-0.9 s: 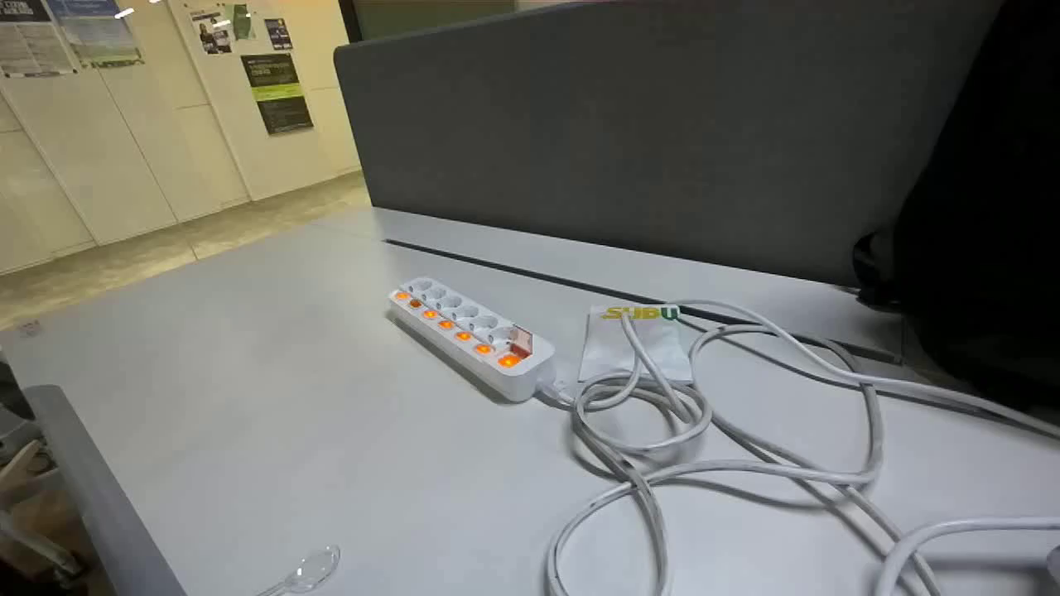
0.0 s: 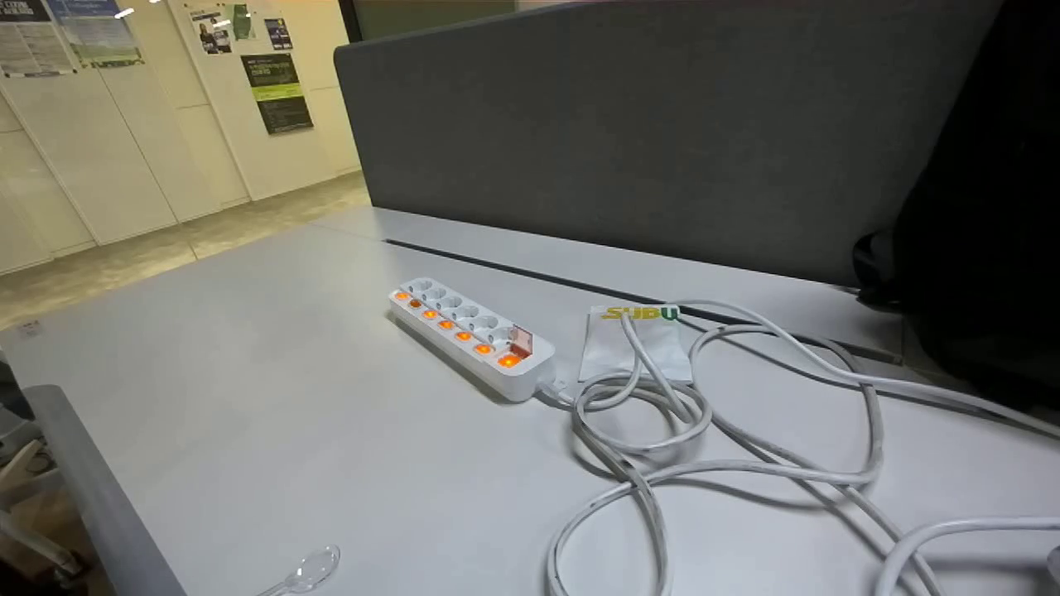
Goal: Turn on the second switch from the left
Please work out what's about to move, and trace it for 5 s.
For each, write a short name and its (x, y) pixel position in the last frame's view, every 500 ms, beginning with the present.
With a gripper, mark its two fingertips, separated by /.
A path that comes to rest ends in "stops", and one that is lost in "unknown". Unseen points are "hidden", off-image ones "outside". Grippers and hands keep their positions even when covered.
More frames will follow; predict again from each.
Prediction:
black robot gripper: outside outside outside (309, 140)/(302, 138) (355, 153)/(349, 151) (391, 165)/(385, 161) (410, 204)/(405, 199) (428, 245)/(423, 241) (424, 265)/(419, 262) (408, 279)/(403, 275) (411, 297)/(406, 294)

